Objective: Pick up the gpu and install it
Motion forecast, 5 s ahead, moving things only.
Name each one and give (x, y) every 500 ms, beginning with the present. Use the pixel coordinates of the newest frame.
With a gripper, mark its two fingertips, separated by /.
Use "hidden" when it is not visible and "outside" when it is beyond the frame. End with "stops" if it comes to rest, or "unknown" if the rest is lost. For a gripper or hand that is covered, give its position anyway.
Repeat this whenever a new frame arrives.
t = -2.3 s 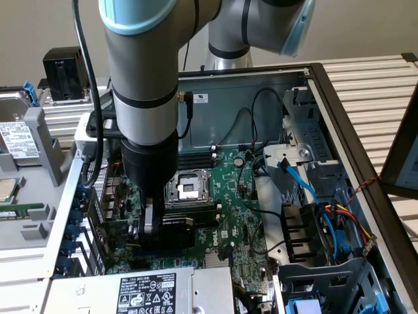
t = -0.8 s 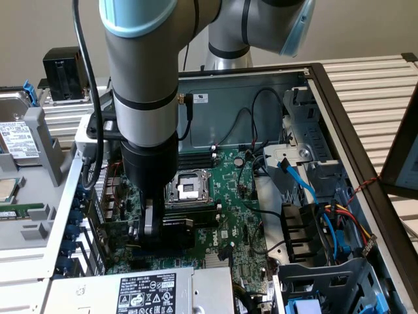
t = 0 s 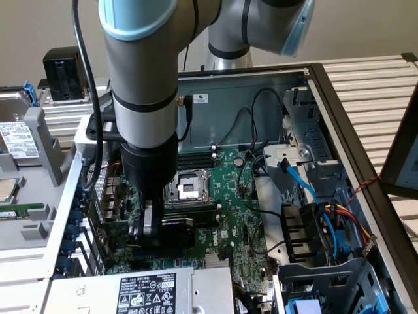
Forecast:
black robot gripper: (152, 244)/(153, 233) (151, 238)/(153, 222) (151, 231)/(152, 211) (150, 228)/(152, 204) (150, 227)/(152, 203) (150, 227)/(152, 202) (150, 227)/(152, 202) (149, 221)/(150, 206) (147, 215)/(148, 210) (143, 215)/(144, 211) (142, 217)/(143, 213)

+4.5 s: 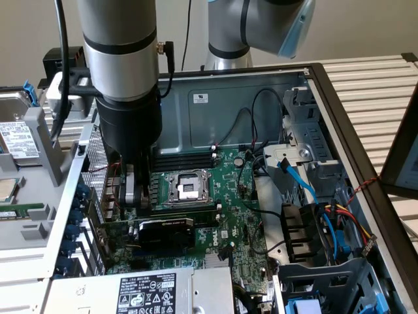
black robot gripper: (143, 215)/(144, 211) (142, 217)/(143, 213) (141, 218)/(142, 214) (140, 220)/(141, 217) (140, 221)/(141, 217) (140, 222)/(140, 218) (139, 222)/(140, 218) (139, 217)/(139, 213) (142, 217)/(142, 213) (147, 218)/(148, 215) (153, 218)/(154, 215)

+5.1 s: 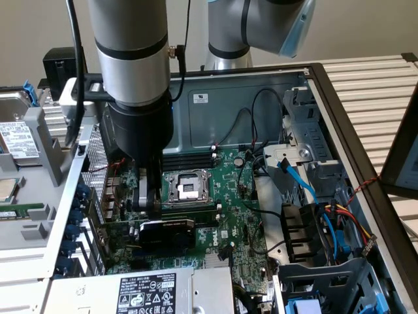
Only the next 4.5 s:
black robot gripper: (155, 218)/(155, 215) (155, 220)/(155, 216) (154, 221)/(155, 217) (154, 223)/(155, 219) (154, 224)/(155, 220) (154, 223)/(155, 219) (151, 217)/(152, 213) (148, 210)/(149, 206) (146, 202)/(147, 198) (144, 194)/(145, 190)

